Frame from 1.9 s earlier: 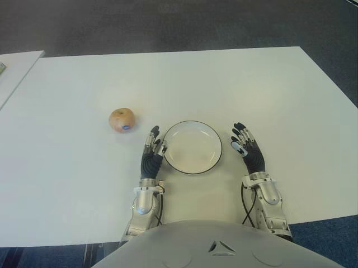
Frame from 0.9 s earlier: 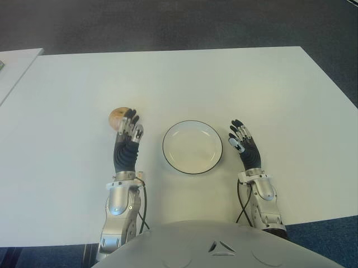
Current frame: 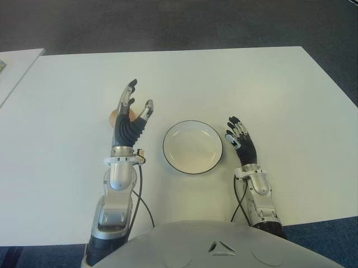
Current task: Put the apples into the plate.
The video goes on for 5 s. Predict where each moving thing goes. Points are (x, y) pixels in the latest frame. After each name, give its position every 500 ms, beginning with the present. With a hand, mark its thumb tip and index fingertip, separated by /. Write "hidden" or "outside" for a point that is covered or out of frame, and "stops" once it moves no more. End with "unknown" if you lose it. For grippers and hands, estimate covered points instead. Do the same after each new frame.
left robot hand: (150, 101)/(136, 80) (157, 113)/(151, 87) (160, 125)/(161, 93) (147, 124)/(147, 93) (135, 115)/(131, 87) (128, 112)/(123, 85) (127, 113)/(121, 87) (131, 115)/(125, 91) (136, 121)/(130, 98) (139, 124)/(132, 101) (142, 124)/(133, 100)
right robot hand: (226, 136)/(229, 118) (225, 134)/(228, 117) (225, 133)/(227, 116) (225, 133)/(228, 116) (225, 133)/(227, 116) (226, 133)/(227, 116) (228, 134)/(227, 116) (231, 137)/(230, 117) (235, 138)/(233, 118) (237, 140)/(235, 119) (238, 142)/(238, 120)

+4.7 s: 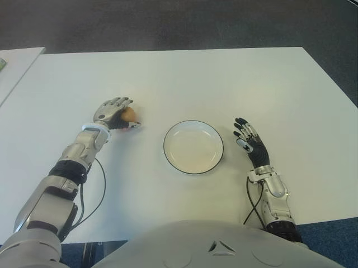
yellow-red apple: (124, 119) (124, 118) (123, 117) (123, 116) (123, 116) (121, 109) (113, 75) (111, 53) (112, 51) (145, 77) (167, 91)
left robot hand: (140, 124)/(133, 101) (142, 123)/(133, 100) (142, 122)/(132, 102) (142, 121)/(131, 104) (142, 119)/(130, 104) (142, 114)/(128, 97) (138, 84)/(122, 59) (139, 68)/(124, 35) (142, 68)/(126, 33) (171, 93)/(159, 60) (189, 108)/(182, 76)
right robot hand: (237, 141)/(236, 119) (239, 142)/(239, 120) (239, 142)/(240, 120) (239, 142)/(240, 120) (241, 140)/(242, 119) stops

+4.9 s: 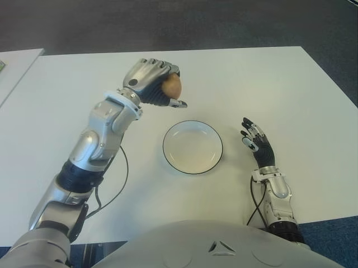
yellow-red apple: (164, 89) (179, 99) (187, 109) (191, 122) (191, 131) (187, 142) (188, 143) (188, 144) stops
left robot hand: (187, 106)/(179, 73) (199, 117)/(194, 85) (205, 126)/(201, 97) (208, 138)/(204, 111) (206, 147)/(204, 121) (202, 157)/(200, 132) (202, 159)/(201, 133) (202, 159)/(201, 133) (205, 159)/(204, 131) (207, 160)/(208, 129) (209, 160)/(210, 128)

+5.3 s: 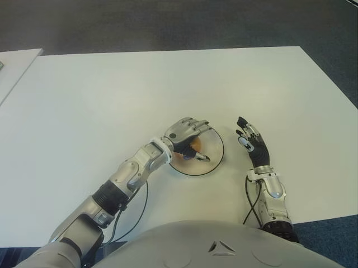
left robot hand: (210, 160)/(211, 128) (210, 157)/(211, 125) (209, 155)/(210, 122) (195, 131)/(192, 106) (177, 102)/(169, 86) (156, 107)/(146, 94) (157, 118)/(146, 107) (158, 129)/(146, 121) (157, 132)/(146, 123) (157, 136)/(147, 126) (156, 139)/(147, 128)

